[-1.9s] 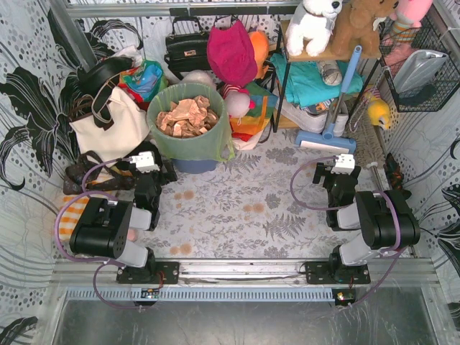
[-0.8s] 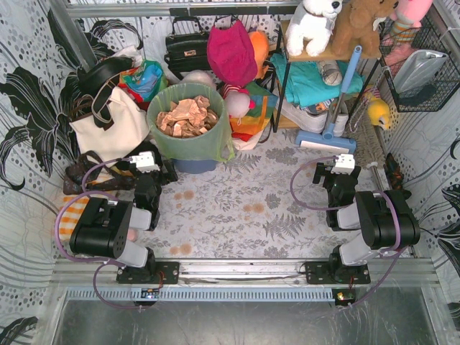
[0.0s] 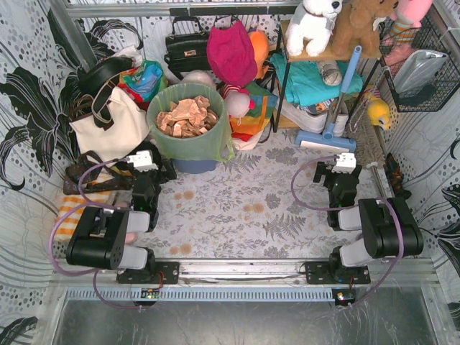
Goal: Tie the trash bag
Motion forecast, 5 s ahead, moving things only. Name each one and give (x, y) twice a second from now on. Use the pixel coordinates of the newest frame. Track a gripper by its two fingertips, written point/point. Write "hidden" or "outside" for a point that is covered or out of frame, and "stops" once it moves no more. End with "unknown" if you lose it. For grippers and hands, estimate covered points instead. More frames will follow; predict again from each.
green trash bag with crumpled paper: (190, 122) (190, 122) (190, 122) (190, 122) (190, 122) (190, 122) (190, 122) (190, 122) (190, 124) (218, 138) (248, 170)
blue plastic bin: (190, 129) (190, 129) (190, 129) (190, 129) (190, 129) (190, 129) (190, 129) (190, 129) (189, 130) (218, 143) (247, 173)
robot's left gripper: (146, 162)/(170, 159) (134, 162)/(157, 154) (122, 145)/(146, 132) (129, 129)/(154, 118) (136, 114)/(158, 106) (137, 116)/(151, 111) (145, 117)/(153, 114) (147, 116)/(151, 115) (152, 117)/(152, 117) (179, 132)/(179, 132) (209, 166)/(209, 166)
robot's right gripper: (321, 164)/(346, 166) (322, 156)/(347, 157) (317, 136)/(341, 139) (299, 114)/(321, 119) (241, 92)/(262, 95) (221, 96)/(237, 98) (222, 99)/(231, 100) (221, 102)/(225, 102) (223, 103)/(223, 103) (253, 121)/(253, 121) (284, 157)/(285, 157)

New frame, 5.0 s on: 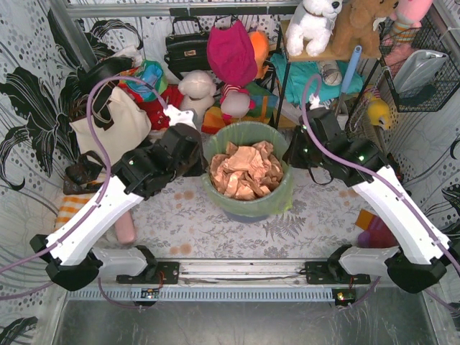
green trash bag with crumpled paper: (248, 170) (253, 193) (248, 191) (243, 187) stops
blue plastic bin: (247, 172) (252, 196) (247, 194) (242, 191) stops
robot's left gripper: (208, 165)/(208, 165) (215, 192)/(215, 192) (206, 188)/(206, 188) (200, 189)/(205, 189) (195, 184)/(209, 182) (159, 177)/(172, 170) (183, 206)/(193, 201) (199, 218)/(208, 210) (203, 218)/(212, 211) (204, 221)/(212, 216) (205, 221)/(212, 218)
robot's right gripper: (284, 157)/(284, 157) (291, 187)/(292, 187) (283, 180)/(283, 180) (276, 170)/(279, 170) (268, 147)/(289, 149) (300, 151)/(325, 157) (296, 180)/(316, 186) (291, 197)/(308, 203) (286, 203)/(301, 210) (279, 210)/(288, 215) (276, 213)/(281, 215)

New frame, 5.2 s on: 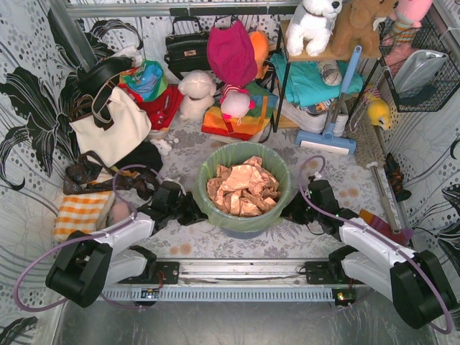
green trash bag with crumpled paper: (244, 187) (243, 187) (243, 186) (242, 183) (242, 180) (241, 163) (247, 164) (249, 165) (251, 166) (252, 163) (249, 167)
blue plastic bin: (244, 190) (244, 190) (244, 190) (244, 191) (243, 191) (242, 173) (247, 176) (248, 177) (249, 177) (250, 172) (247, 176)
robot's left gripper: (204, 220)/(209, 218) (201, 212)/(201, 212) (191, 199)/(191, 199) (190, 183)/(190, 183) (194, 170)/(194, 170) (201, 151)/(201, 151) (209, 161)/(209, 161) (211, 147)/(211, 147) (215, 157)/(215, 157) (217, 152)/(217, 152) (213, 144)/(213, 144)
robot's right gripper: (279, 214)/(280, 214) (283, 210)/(283, 210) (284, 196)/(284, 196) (288, 179)/(288, 179) (289, 171)/(289, 171) (277, 148)/(277, 148) (276, 156)/(276, 156) (278, 143)/(278, 143) (276, 147)/(276, 147) (280, 147)/(280, 147) (281, 136)/(281, 136)

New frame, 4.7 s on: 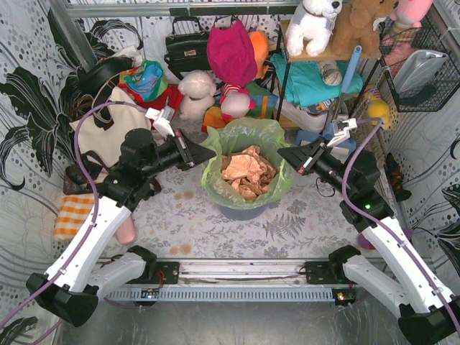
green trash bag with crumpled paper: (248, 163) (250, 170) (243, 171) (245, 187) (244, 184) (239, 151) (236, 143) (233, 140) (233, 138) (233, 139) (234, 126)
blue plastic bin: (246, 172) (248, 180) (244, 185) (250, 204) (248, 198) (235, 170) (231, 163) (231, 163) (231, 163) (231, 163) (234, 157)
robot's left gripper: (217, 154)/(217, 154) (210, 151)/(210, 151) (200, 165)/(200, 165) (200, 154)/(200, 154) (203, 142)/(203, 142) (193, 131)/(193, 131) (193, 112)/(193, 112) (204, 89)/(204, 89) (203, 98)/(214, 102) (211, 110)/(220, 115) (207, 55)/(212, 61)
robot's right gripper: (279, 149)/(279, 149) (281, 143)/(281, 143) (280, 141)/(280, 141) (281, 125)/(281, 125) (273, 121)/(273, 121) (271, 110)/(271, 110) (264, 98)/(264, 98) (259, 76)/(259, 76) (257, 90)/(264, 87) (246, 102)/(248, 101) (248, 54)/(248, 53)

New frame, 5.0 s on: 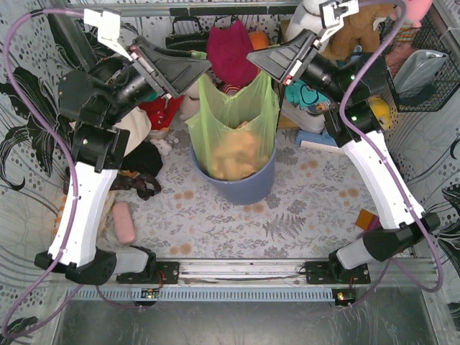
green trash bag with crumpled paper: (234, 126) (247, 133) (253, 134) (253, 136) (254, 135) (254, 147) (252, 146) (245, 137) (244, 135) (244, 132) (243, 131)
blue plastic bin: (234, 157) (248, 161) (252, 162) (252, 162) (252, 162) (256, 178) (254, 177) (248, 170) (246, 166) (243, 164) (242, 163)
robot's left gripper: (203, 55)/(208, 61) (221, 69)/(223, 69) (215, 75)/(220, 82) (247, 95)/(252, 99) (256, 81)/(256, 81) (233, 80)/(233, 81) (229, 67)/(229, 68) (222, 80)/(223, 80) (217, 63)/(218, 64) (214, 49)/(215, 49) (205, 66)/(212, 67)
robot's right gripper: (251, 54)/(251, 52) (259, 75)/(261, 75) (266, 80)/(270, 79) (271, 92)/(276, 91) (272, 79)/(272, 79) (276, 80)/(276, 80) (274, 63)/(274, 63) (266, 84)/(266, 84) (273, 71)/(273, 71) (273, 65)/(273, 65) (271, 83)/(277, 83)

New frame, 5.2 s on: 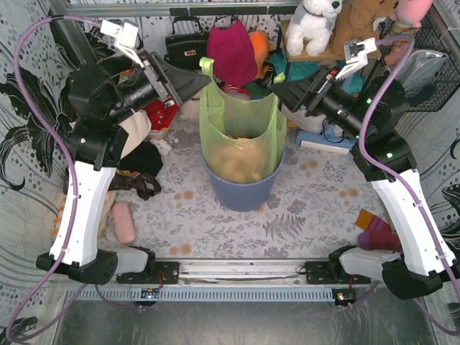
robot's left gripper: (197, 73)/(209, 77) (211, 85)/(217, 95) (252, 93)/(263, 103) (261, 90)/(274, 100) (263, 75)/(277, 96) (276, 76)/(288, 100) (275, 67)/(280, 94) (281, 70)/(282, 90) (285, 72)/(287, 84) (280, 70)/(282, 81) (281, 73)/(282, 78)
robot's right gripper: (274, 85)/(286, 84) (286, 77)/(294, 75) (281, 77)/(286, 76) (283, 74)/(283, 74) (285, 69)/(285, 69) (283, 71)/(283, 71) stops

